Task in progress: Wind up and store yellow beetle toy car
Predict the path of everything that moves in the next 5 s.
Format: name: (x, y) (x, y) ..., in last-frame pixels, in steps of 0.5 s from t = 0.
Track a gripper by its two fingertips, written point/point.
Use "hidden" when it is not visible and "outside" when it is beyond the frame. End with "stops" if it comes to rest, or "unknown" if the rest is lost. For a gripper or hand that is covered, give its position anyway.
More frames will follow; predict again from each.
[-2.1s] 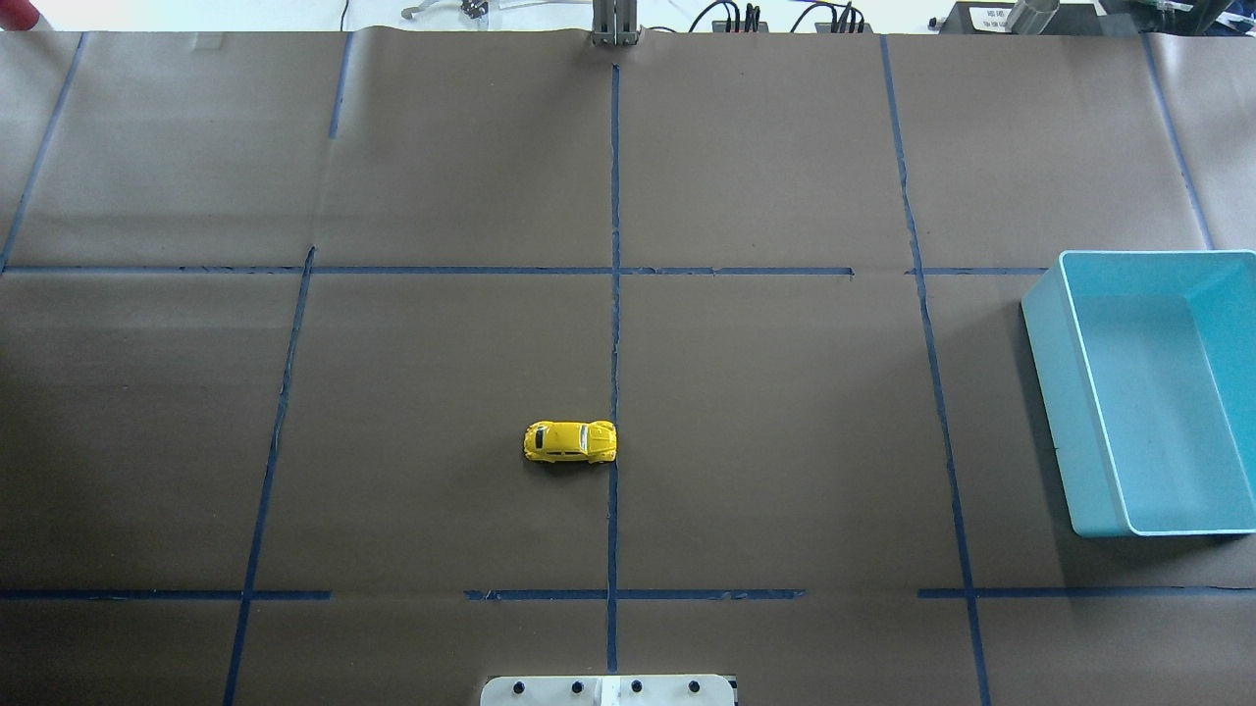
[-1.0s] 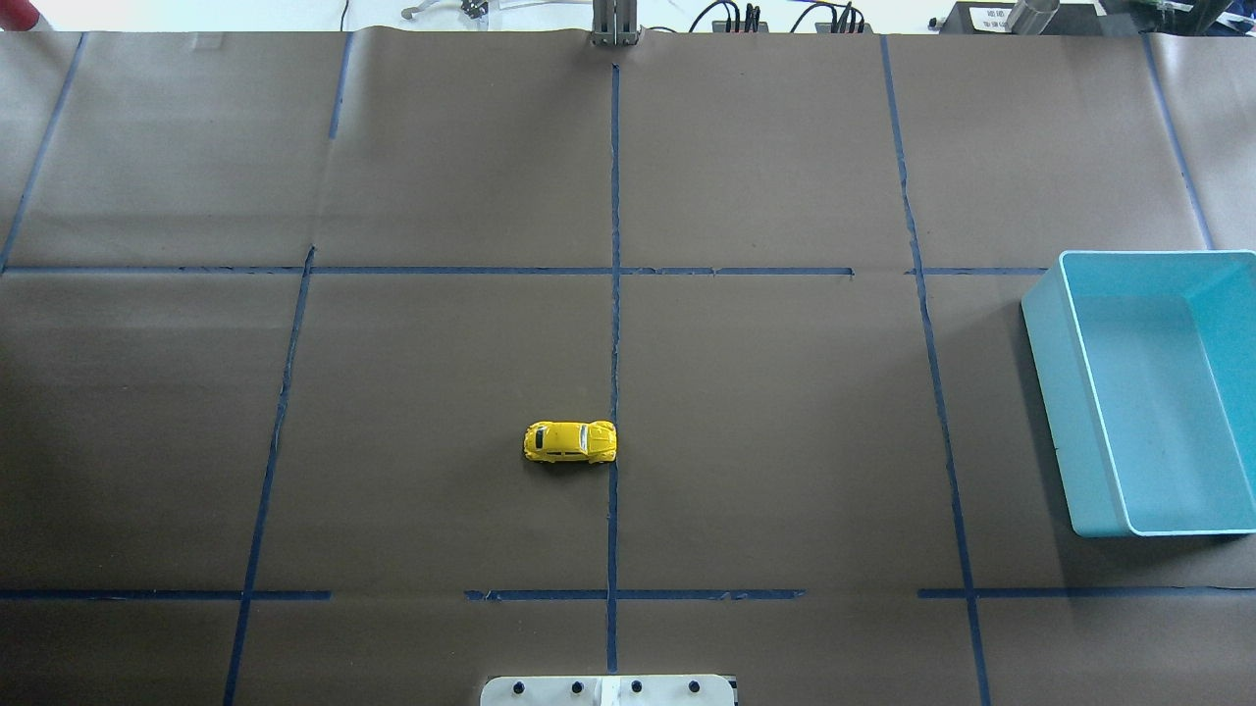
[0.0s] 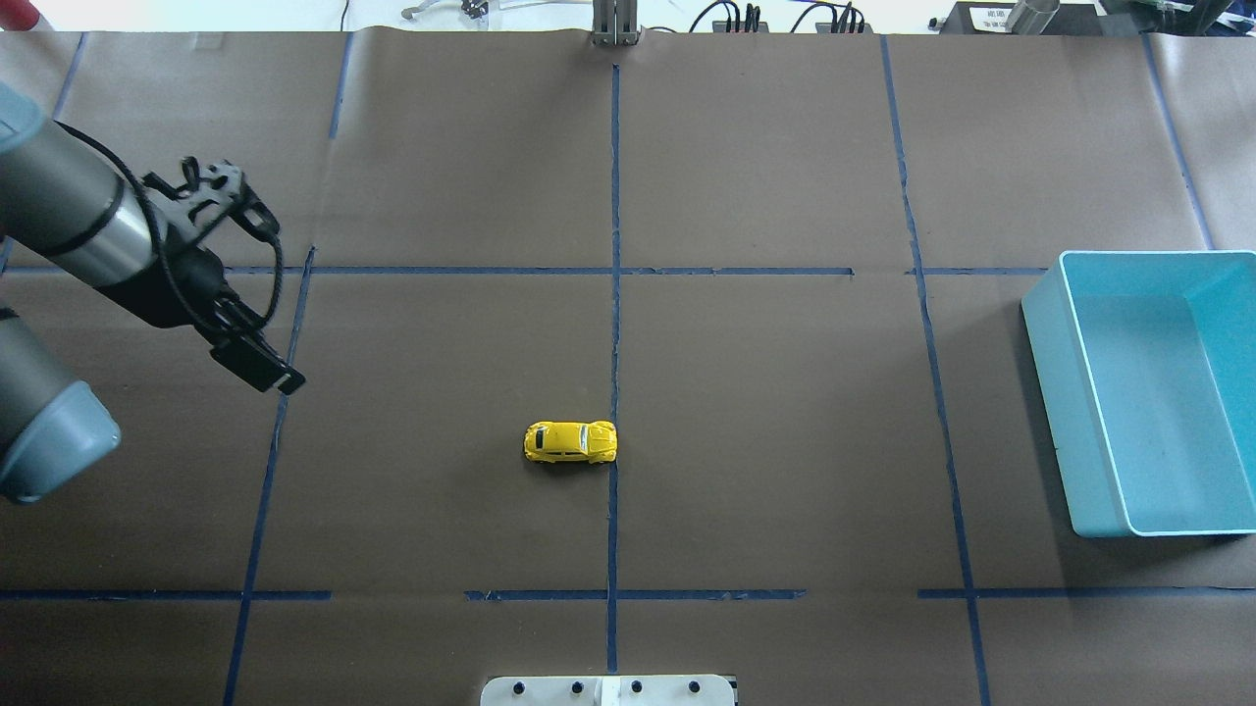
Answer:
robot's left gripper: (263, 333)/(297, 385) (456, 400)/(478, 468) (555, 383)/(574, 456) (580, 370)/(570, 451) (585, 365)/(569, 443) (584, 384)/(572, 459) (589, 389)/(582, 461) (599, 411)/(590, 483) (601, 413)/(592, 483) (601, 423)/(594, 474) (602, 414)/(598, 454)

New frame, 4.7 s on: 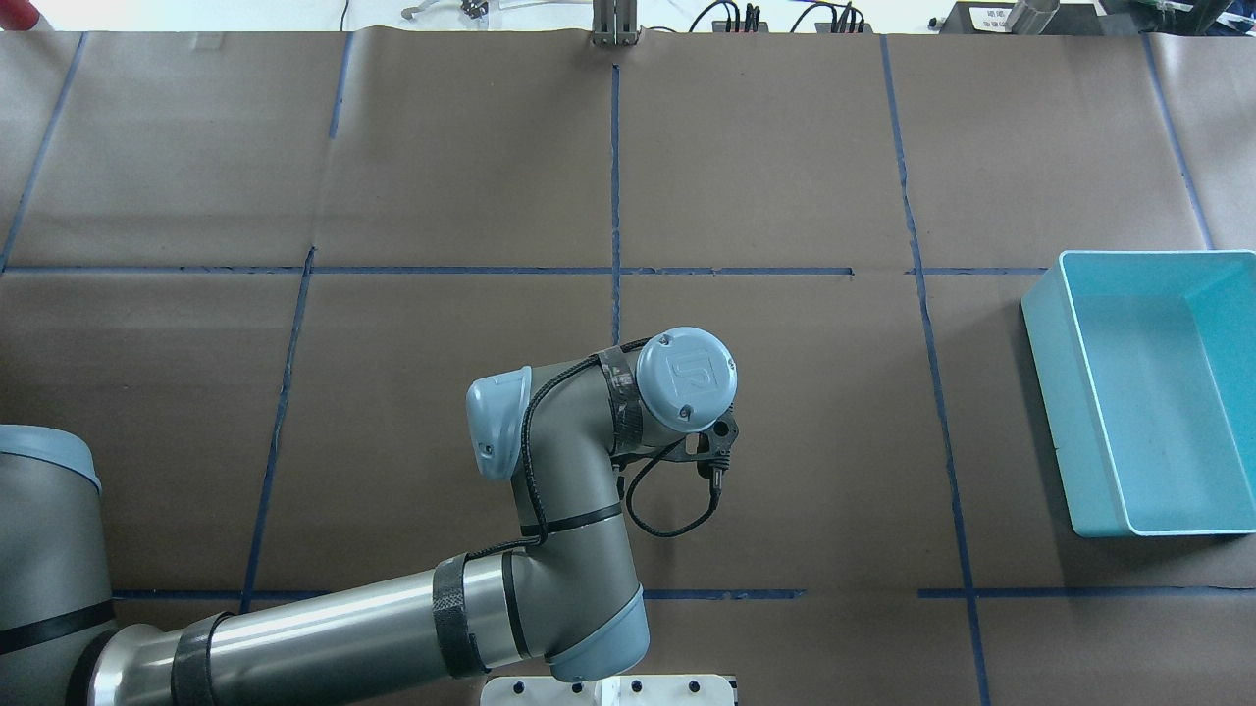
yellow beetle toy car: hidden hidden (626, 394) (626, 394) (626, 393) (626, 392) (619, 391) (609, 391) (598, 390) (585, 390) (570, 391)
robot's left gripper: (600, 427)/(595, 467) (610, 400)/(607, 440) (647, 373)/(649, 412) (654, 364)/(656, 402) (653, 369)/(655, 408) (651, 371)/(652, 409) (646, 368)/(648, 406) (635, 367)/(637, 405) (621, 366)/(622, 404) (610, 367)/(611, 405) (598, 367)/(599, 405)

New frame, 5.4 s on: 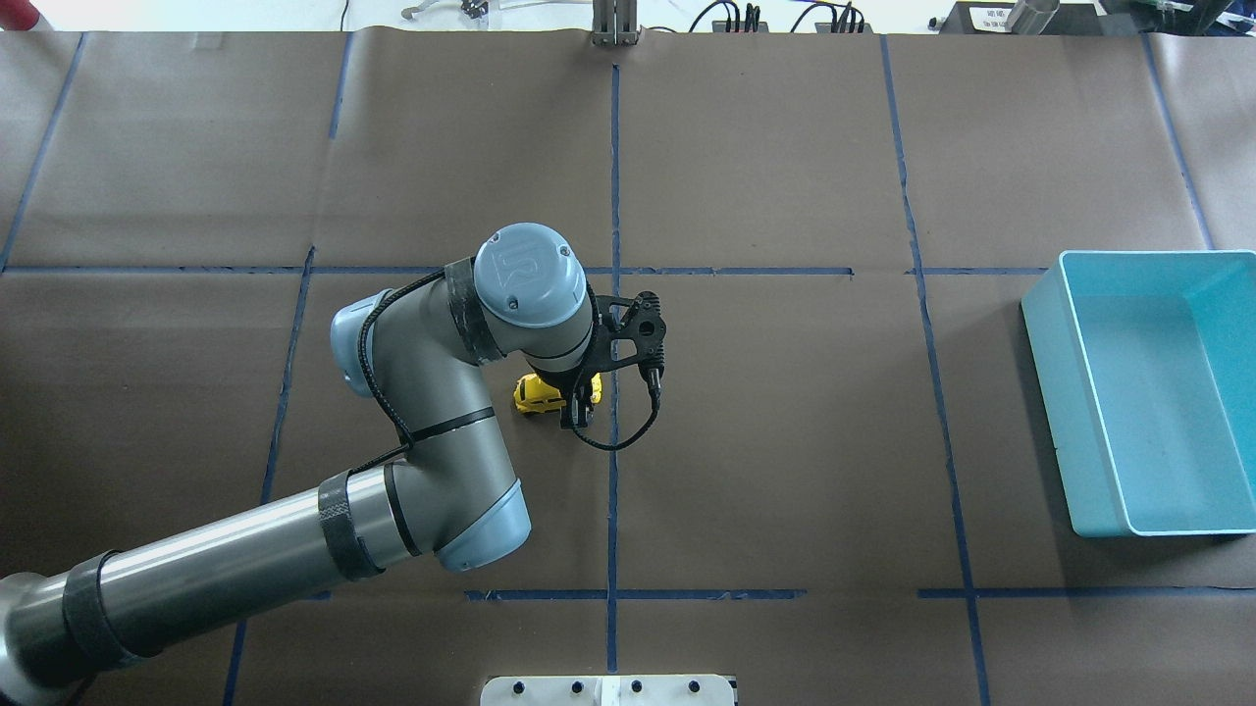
yellow beetle toy car: (557, 392) (540, 398) (532, 400) (525, 402) (511, 405) (493, 407) (482, 403) (465, 406) (458, 409) (547, 402) (683, 391)
robot's left gripper: (584, 370)/(586, 408) (569, 375)/(570, 413) (561, 377)/(562, 415) (549, 381)/(550, 420) (539, 384)/(540, 422) (523, 384)/(523, 422) (504, 382)/(505, 420) (493, 388)/(493, 425) (481, 390)/(481, 428) (481, 371)/(479, 441) (481, 371)/(479, 441)

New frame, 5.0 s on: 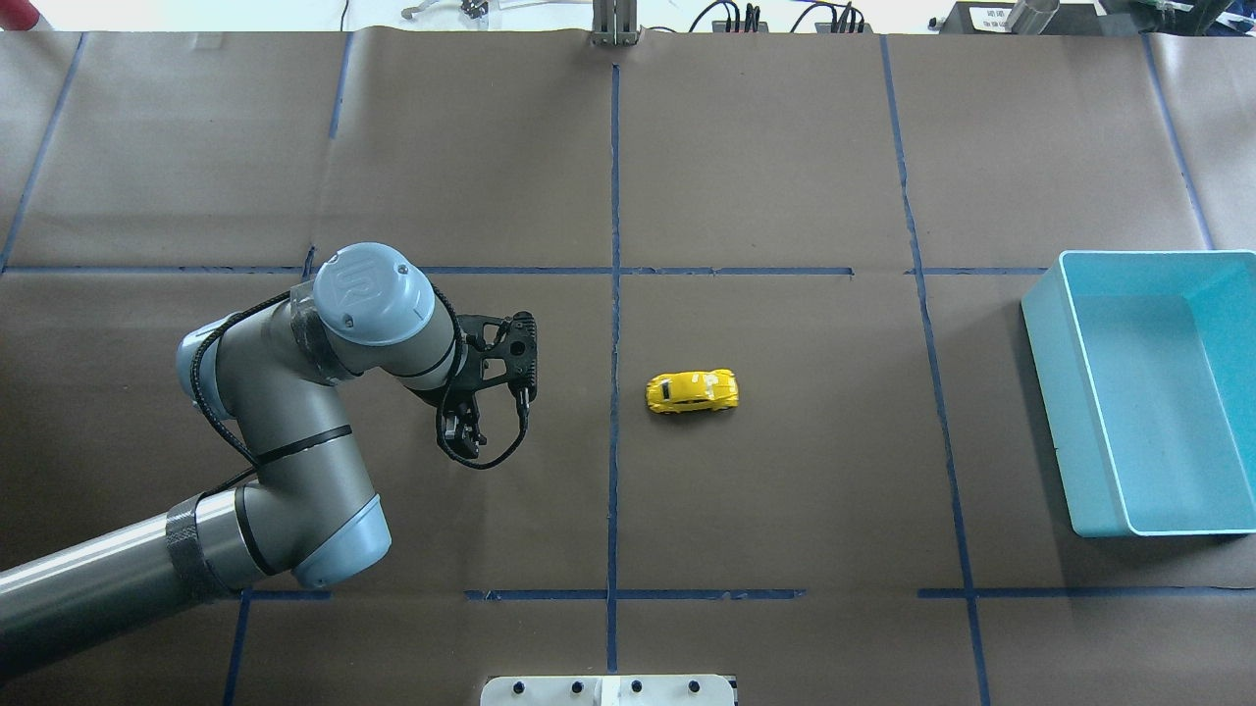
yellow beetle toy car: (691, 390) (813, 381) (913, 373) stops
robot's left gripper: (481, 371)/(479, 440) (479, 367)/(477, 437) (432, 332)/(433, 402) (274, 271)/(288, 334) (94, 251)/(124, 304) outside outside outside outside stops
robot's right gripper: outside outside outside outside outside outside (1246, 316)/outside (1089, 305)/(1112, 246) (984, 330)/(989, 262) (922, 381)/(911, 310) (917, 395)/(895, 325)

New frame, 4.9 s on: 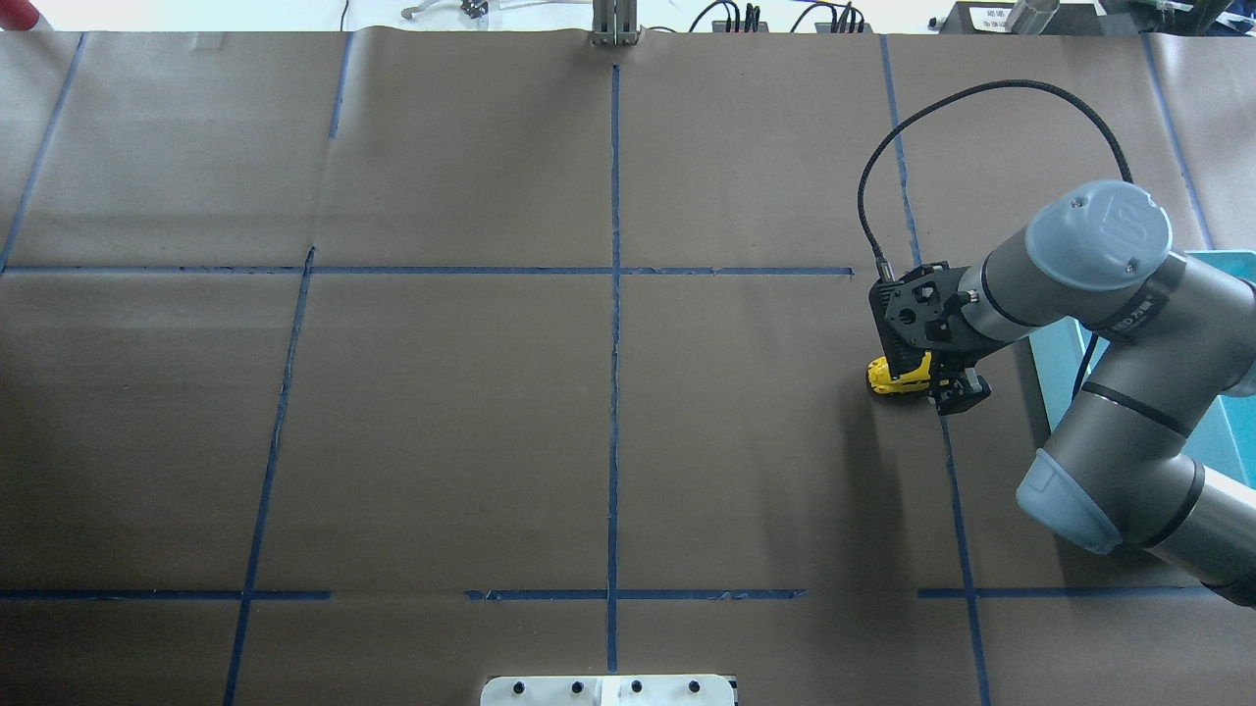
yellow beetle toy car: (913, 373) (913, 373) (913, 373) (913, 373) (913, 373) (913, 373) (913, 372) (927, 362) (1071, 346) (1117, 365) (1162, 385)
robot's right gripper: (918, 391)/(898, 321) (916, 408)/(892, 340) (925, 414)/(902, 346) (931, 413)/(909, 347) (933, 407)/(911, 341) (930, 404)/(911, 344) (926, 388)/(915, 352) (944, 369)/(935, 337) (1086, 367)/(1077, 328) (1227, 419)/(1211, 380) (1216, 422)/(1203, 387)

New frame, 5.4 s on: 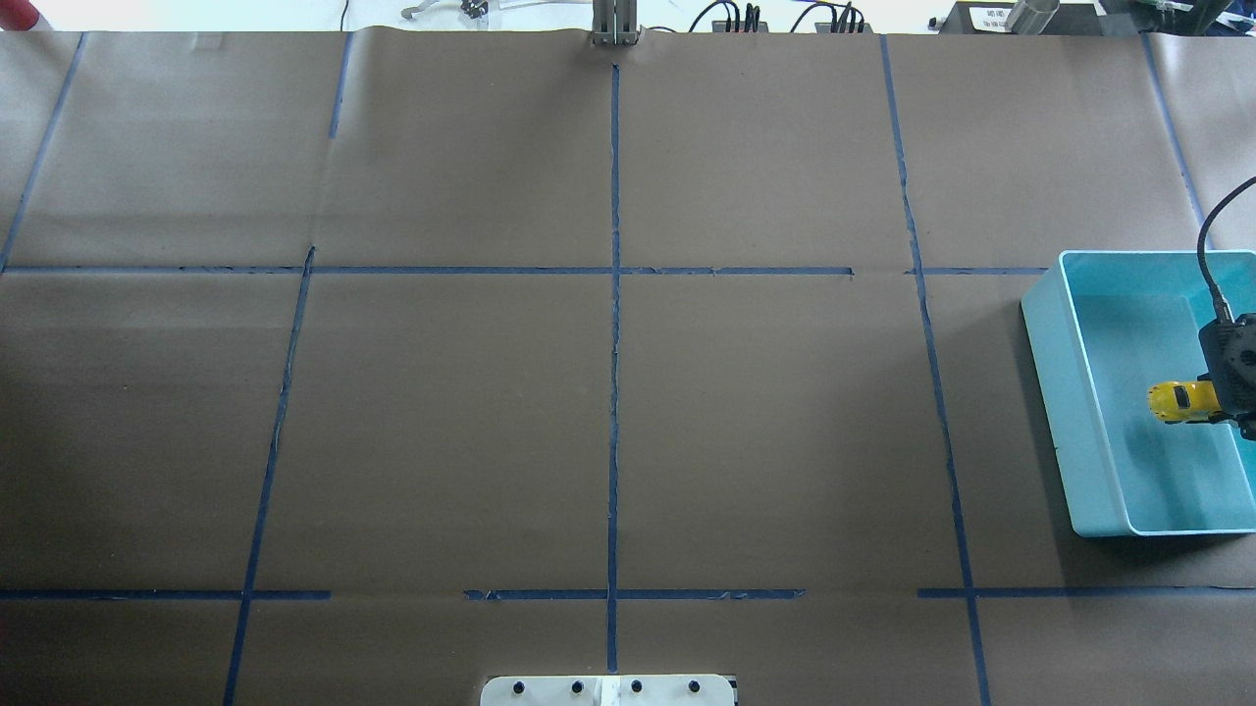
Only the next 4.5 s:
yellow beetle toy car: (1197, 400) (1174, 396) (1162, 396) (1150, 403) stops
robot's right gripper: (1209, 424)/(1200, 390) (1184, 417)/(1176, 383) (1165, 419)/(1157, 386) (1162, 422)/(1154, 389) (1166, 438)/(1151, 378) (1200, 430)/(1186, 357) outside outside outside outside

